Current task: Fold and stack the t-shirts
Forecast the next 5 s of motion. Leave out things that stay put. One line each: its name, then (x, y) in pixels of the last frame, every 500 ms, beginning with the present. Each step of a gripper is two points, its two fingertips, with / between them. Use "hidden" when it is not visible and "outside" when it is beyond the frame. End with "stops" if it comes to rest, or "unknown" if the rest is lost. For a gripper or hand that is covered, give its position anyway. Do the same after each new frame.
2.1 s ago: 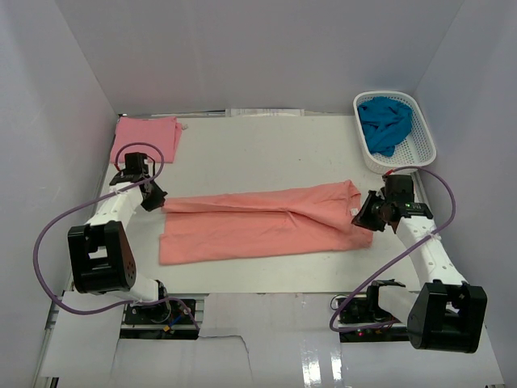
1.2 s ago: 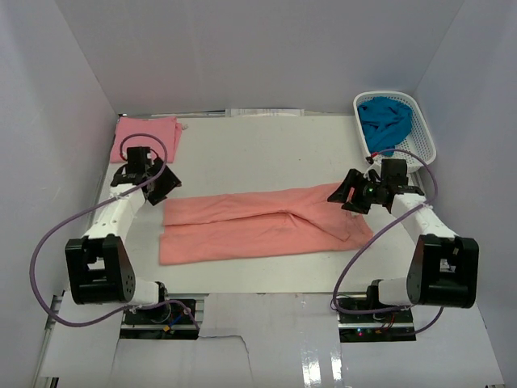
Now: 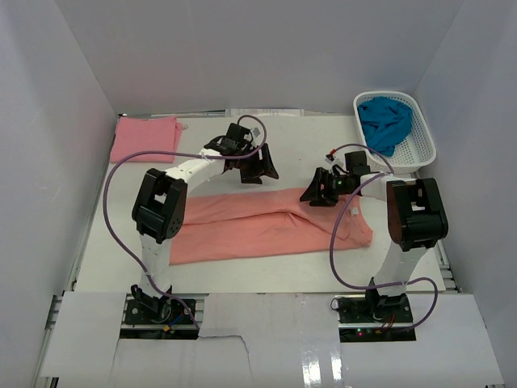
salmon t-shirt: (267, 224) (267, 224) (267, 225) (267, 226) (266, 227) (264, 229) (264, 229) (264, 229) (264, 229) (263, 227) (258, 214)
robot's left gripper: (262, 182)/(279, 177) (265, 188)/(282, 183) (265, 189)/(282, 184) (264, 189)/(282, 185) (264, 189)/(281, 185) (264, 189)/(282, 185) (271, 168)/(289, 165) (196, 201)/(217, 195) (180, 204)/(201, 199) (181, 208)/(201, 202) (182, 215)/(201, 206)
robot's right gripper: (301, 199)/(310, 203) (302, 194)/(311, 197) (302, 204)/(304, 204) (304, 201)/(304, 201) (298, 225)/(298, 225) (291, 240)/(296, 242) (298, 227)/(307, 229) (324, 234)/(325, 234) (335, 247)/(336, 247) (335, 244)/(335, 244) (327, 202)/(327, 202)

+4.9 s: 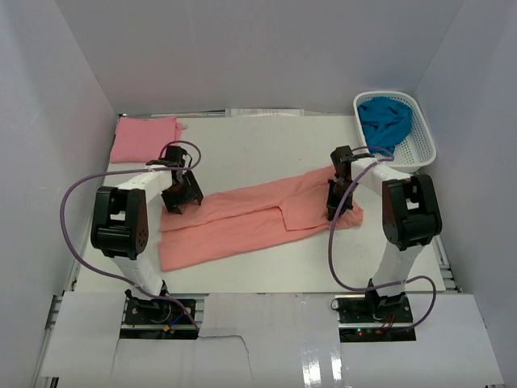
salmon t-shirt: (259, 217) (254, 199) (266, 204) (271, 210) (271, 213) (271, 213) (271, 213) (271, 212) (270, 209) (266, 202) (262, 195)
robot's left gripper: (181, 213)/(201, 204) (192, 226)/(210, 216) (227, 248)/(246, 239) (226, 273)/(245, 264) (229, 287)/(251, 280) (216, 176)/(240, 170) (271, 156)/(287, 156) (281, 161)/(295, 162) (275, 161)/(290, 161) (261, 150)/(276, 148) (245, 144)/(261, 139)
robot's right gripper: (330, 219)/(331, 219) (308, 155)/(309, 155) (299, 148)/(299, 148) (300, 145)/(300, 145) (298, 142)/(298, 143) (309, 129)/(310, 129) (294, 212)/(294, 212) (288, 254)/(288, 254) (286, 267)/(286, 267) (287, 256)/(288, 256) (292, 242)/(292, 242)

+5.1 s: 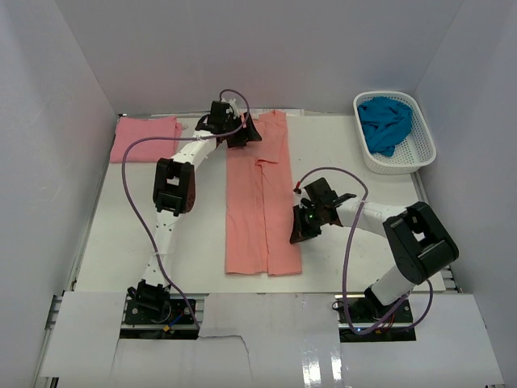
salmon t-shirt: (261, 194) (261, 194) (261, 194) (261, 194) (261, 194) (261, 194) (261, 192) (260, 175) (258, 167) (257, 164) (257, 162)
robot's left gripper: (245, 143)/(261, 138) (233, 154)/(250, 147) (217, 240)/(217, 239) (215, 261)/(225, 254) (222, 270)/(232, 263) (228, 272)/(231, 270) (232, 260)/(232, 260) (238, 214)/(238, 214) (232, 181)/(232, 181) (233, 177)/(233, 177) (234, 166)/(234, 166)
robot's right gripper: (291, 241)/(292, 241) (283, 213)/(285, 213) (300, 266)/(314, 267) (293, 265)/(300, 267) (298, 267)/(299, 267) (298, 267)/(299, 267) (298, 259)/(299, 259) (287, 217)/(288, 217) (285, 181)/(286, 181) (282, 171)/(282, 171) (284, 163)/(284, 163)

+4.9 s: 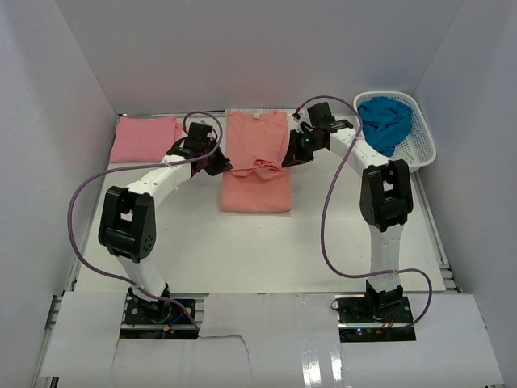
robot's left gripper: (231, 167)/(231, 167) (235, 168)/(235, 168) (231, 168)/(238, 161) (223, 164)/(235, 152) (249, 173)/(260, 166) (279, 191)/(289, 187) (276, 186)/(287, 182) (235, 169)/(250, 163) (213, 215)/(228, 204) (214, 213)/(227, 201) (219, 208)/(230, 197)
robot's right gripper: (283, 165)/(284, 165) (283, 164)/(284, 164) (285, 161)/(289, 162) (288, 165)/(300, 167) (291, 194)/(292, 195) (287, 202)/(288, 202) (285, 196)/(291, 198) (286, 216)/(296, 221) (283, 204)/(291, 210) (288, 203)/(292, 206) (292, 205)/(292, 205)

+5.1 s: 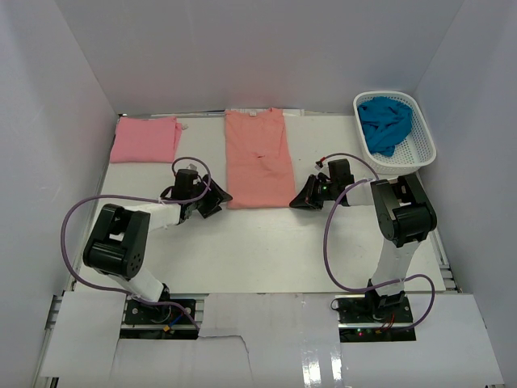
salmon t-shirt: (258, 160) (260, 161) (264, 174) (261, 207) (260, 200) (258, 186) stops
robot's left gripper: (220, 208)/(232, 198) (232, 205)/(232, 205) (242, 224)/(242, 224) (237, 260)/(237, 260) (239, 236)/(239, 236) (220, 194)/(220, 194) (224, 191)/(224, 191) (226, 207)/(226, 207) (225, 221)/(225, 221) (229, 211)/(229, 211) (230, 197)/(230, 197)
robot's right gripper: (292, 205)/(292, 205) (292, 204)/(293, 204) (295, 228)/(295, 228) (305, 261)/(305, 261) (299, 231)/(299, 231) (287, 193)/(288, 193) (287, 188)/(288, 188) (296, 217)/(296, 217) (296, 222)/(296, 222) (290, 209)/(291, 209) (292, 195)/(293, 195)

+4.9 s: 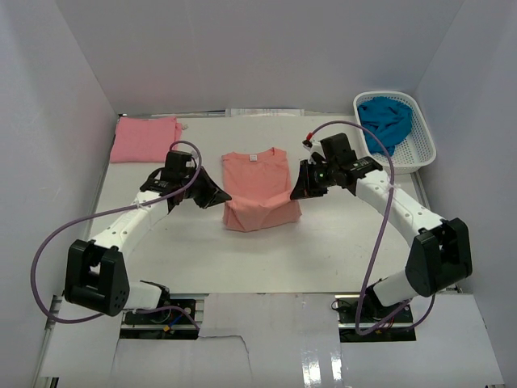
salmon t-shirt: (259, 190) (259, 185) (260, 181) (260, 180) (258, 175) (256, 173) (256, 172) (256, 172) (259, 183) (262, 207) (263, 215)
robot's left gripper: (230, 198)/(230, 198) (227, 174)/(227, 174) (229, 170)/(229, 170) (229, 165)/(229, 165) (224, 157)/(224, 157) (219, 162)/(224, 155) (209, 147)/(225, 133) (249, 166)/(264, 159) (243, 169)/(258, 162) (246, 208)/(262, 203) (241, 207)/(260, 201)
robot's right gripper: (292, 196)/(292, 196) (288, 175)/(289, 175) (282, 159)/(282, 159) (281, 155)/(282, 155) (280, 147)/(280, 147) (275, 146)/(279, 147) (277, 153)/(285, 154) (275, 157)/(278, 157) (278, 172)/(279, 172) (287, 207)/(287, 207) (284, 215)/(295, 216)

